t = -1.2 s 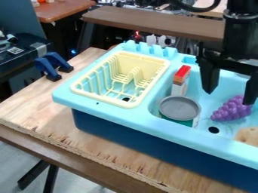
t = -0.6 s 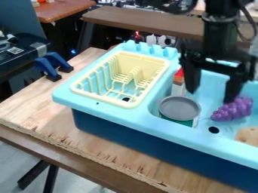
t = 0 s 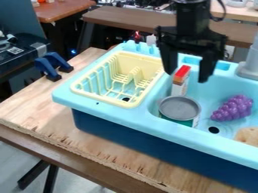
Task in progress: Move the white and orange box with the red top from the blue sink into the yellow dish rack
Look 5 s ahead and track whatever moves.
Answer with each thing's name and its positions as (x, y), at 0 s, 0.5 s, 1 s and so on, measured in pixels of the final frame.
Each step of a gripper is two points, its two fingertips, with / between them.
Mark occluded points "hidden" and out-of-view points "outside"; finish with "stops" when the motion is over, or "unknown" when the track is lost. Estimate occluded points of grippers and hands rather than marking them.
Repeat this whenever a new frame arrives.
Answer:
white and orange box with red top: (180, 88) (180, 88) (180, 88) (180, 88) (180, 88) (183, 83) (186, 78) (185, 58) (169, 51) (150, 52) (140, 57)
black robot gripper: (170, 74)/(202, 82) (155, 65)/(184, 70) (159, 69)/(187, 74) (163, 73)/(190, 77) (168, 77)/(193, 81) (173, 73)/(191, 77) (177, 69)/(189, 72) (174, 48)/(188, 51) (158, 41)/(172, 43) (139, 42)/(152, 44) (129, 48)/(142, 50)

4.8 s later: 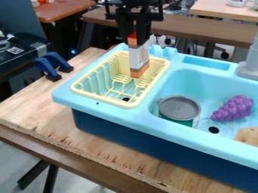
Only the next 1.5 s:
white and orange box with red top: (139, 52) (142, 62) (143, 68) (141, 67)
black robot gripper: (128, 43)/(141, 45) (131, 54)/(144, 55) (132, 60)/(144, 62) (130, 59)/(142, 61)

